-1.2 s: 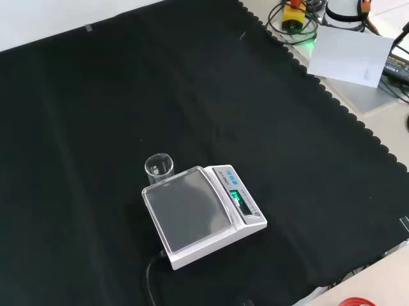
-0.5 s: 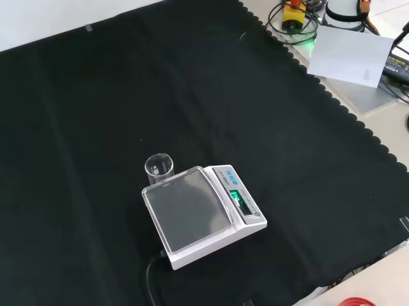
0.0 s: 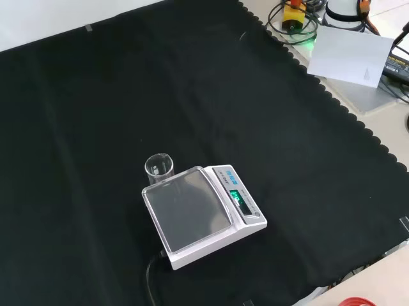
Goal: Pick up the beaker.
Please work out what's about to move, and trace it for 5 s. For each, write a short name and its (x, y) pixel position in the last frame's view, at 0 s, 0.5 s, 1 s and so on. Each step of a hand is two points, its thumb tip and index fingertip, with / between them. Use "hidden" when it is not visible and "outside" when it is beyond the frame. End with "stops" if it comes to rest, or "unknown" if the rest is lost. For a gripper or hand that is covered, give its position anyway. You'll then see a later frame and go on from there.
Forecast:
white five-fingered robot hand: outside outside outside (220, 66)/(160, 52) (215, 87)/(154, 77) (210, 113)/(147, 109) (203, 131)/(141, 131) (195, 148)/(135, 150) (191, 159)/(133, 163) (189, 166)/(132, 170) (182, 170)/(131, 173)

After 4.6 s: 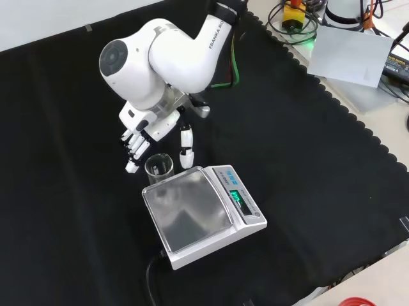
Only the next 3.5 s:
clear glass beaker: (160, 173) (160, 173) (160, 173) (159, 169) (157, 165) (153, 154) (155, 143) (165, 147)
white five-fingered robot hand: (187, 166)/(132, 170) (181, 171)/(131, 173) (180, 173)/(141, 177) (177, 170)/(140, 171) (175, 168)/(139, 165) (171, 157)/(135, 151) (174, 146)/(136, 140) (184, 149)/(146, 145)

